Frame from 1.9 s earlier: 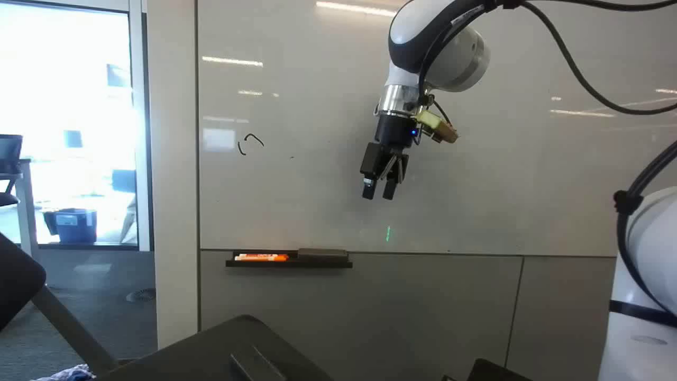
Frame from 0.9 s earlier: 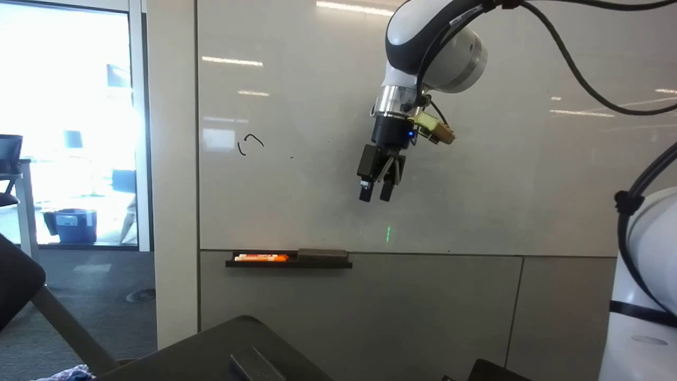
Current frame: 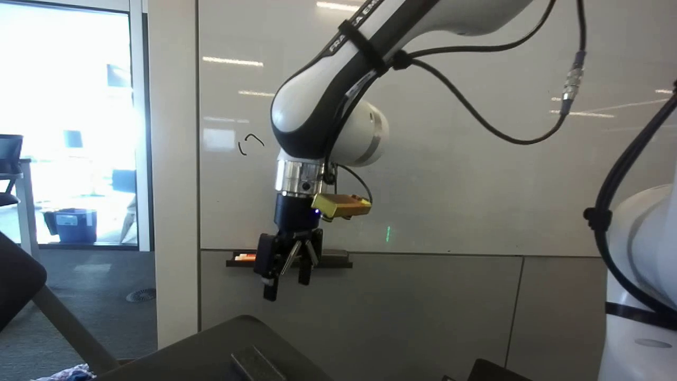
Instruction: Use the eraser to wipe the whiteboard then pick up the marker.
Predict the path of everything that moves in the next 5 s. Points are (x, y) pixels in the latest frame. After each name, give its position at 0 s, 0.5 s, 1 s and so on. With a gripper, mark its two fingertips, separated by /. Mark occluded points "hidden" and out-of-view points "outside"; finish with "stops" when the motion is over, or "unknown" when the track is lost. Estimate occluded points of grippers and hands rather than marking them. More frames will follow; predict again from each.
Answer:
dark whiteboard eraser: (258, 368) (258, 368) (258, 368) (258, 368) (260, 368) (264, 315) (264, 220) (251, 150) (252, 130) (252, 134) (248, 147)
gripper: (304, 283)/(273, 298) (280, 327)/(246, 347) (271, 351)/(236, 375) (269, 354)/(239, 376) (260, 360)/(240, 375) (261, 302)/(245, 320) (257, 202)/(248, 221) (241, 134)/(238, 156) (241, 105)/(238, 126) (241, 116)/(238, 136) (236, 122)/(232, 143)

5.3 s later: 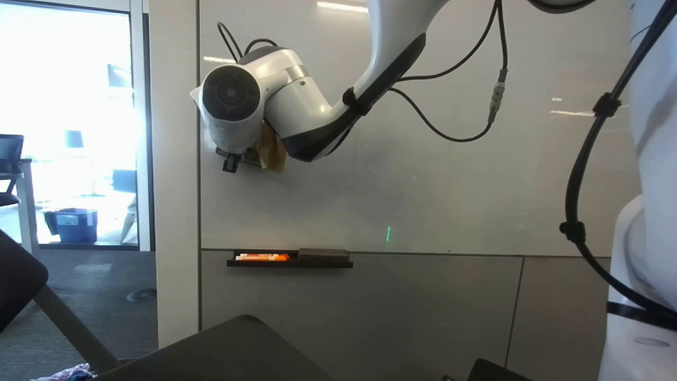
dark whiteboard eraser: (245, 156) (253, 163) (255, 169) (253, 184) (241, 275) (240, 323) (239, 354) (241, 358) (242, 362) stops
gripper: (238, 140)/(233, 160) (246, 161)/(241, 181) (265, 119)/(256, 137) (248, 164)/(235, 183) (236, 259)/(222, 282) (228, 356)/outside (231, 327)/(225, 351) (235, 331)/(231, 353) (226, 339)/(213, 372) (228, 329)/(212, 358) (248, 332)/(237, 362)

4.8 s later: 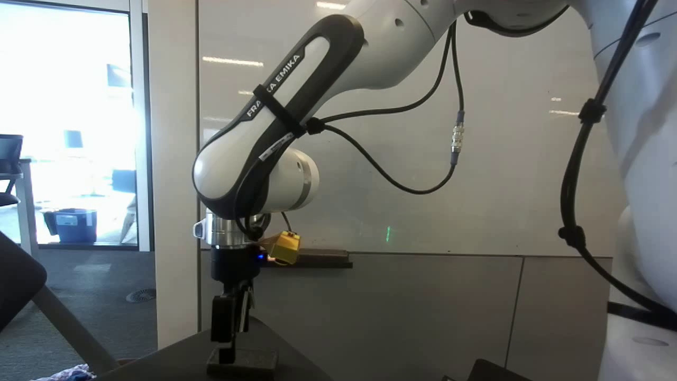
gripper: (242, 332)/(230, 361) (249, 332)/(238, 362) (235, 365)/outside outside outside outside outside outside outside outside outside

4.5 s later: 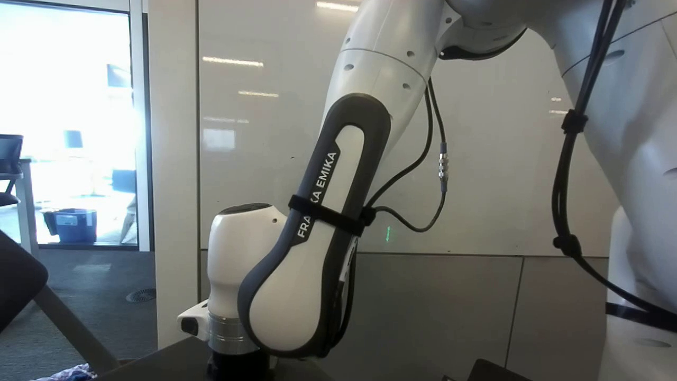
white marker: hidden hidden hidden hidden hidden hidden hidden hidden (320, 378) (308, 367) (285, 353)
gripper: outside outside outside outside outside outside outside outside outside outside (283, 351)/(298, 348)

